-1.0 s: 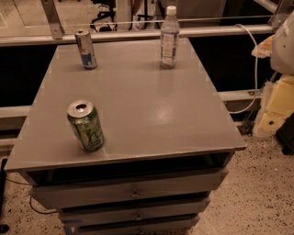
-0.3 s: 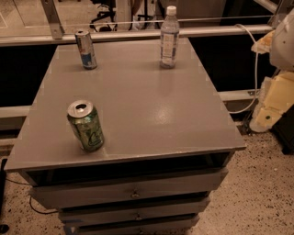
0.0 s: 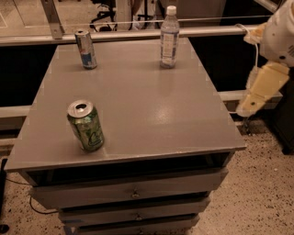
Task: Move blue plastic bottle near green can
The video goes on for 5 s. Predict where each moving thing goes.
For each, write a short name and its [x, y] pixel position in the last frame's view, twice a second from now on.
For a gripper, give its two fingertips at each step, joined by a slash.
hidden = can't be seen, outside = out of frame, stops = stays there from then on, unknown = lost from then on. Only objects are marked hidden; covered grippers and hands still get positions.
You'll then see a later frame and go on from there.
clear plastic bottle with blue label: [169, 39] [169, 39] [169, 39] [169, 39] [169, 39] [169, 39] [170, 39] [172, 37] [175, 35] [170, 38] [160, 44]
robot gripper with yellow fingers: [241, 113]/[245, 39] [212, 89]/[225, 28] [185, 68]/[204, 20] [167, 56]/[189, 17] [161, 48]/[179, 19] [162, 43]/[173, 24] [163, 40]/[168, 28] [164, 38]/[170, 25] [169, 35]/[175, 22] [164, 38]/[170, 25] [154, 45]/[162, 30]

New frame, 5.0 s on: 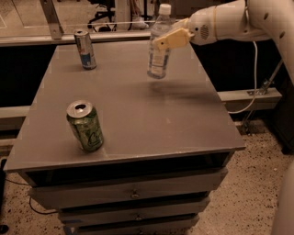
clear plastic bottle with blue label: [160, 44] [141, 55] [130, 65] [124, 73] [118, 81] [116, 87] [115, 90] [113, 91] [111, 93] stops
robot gripper with yellow fingers: [154, 45]/[162, 30] [134, 57]/[143, 41] [123, 67]/[133, 49] [117, 76]/[127, 55] [110, 85]/[120, 61] [109, 92]/[118, 66] [108, 95]/[117, 69] [107, 96]/[116, 70] [110, 109]/[115, 63] [128, 105]/[131, 54] [146, 101]/[147, 45]

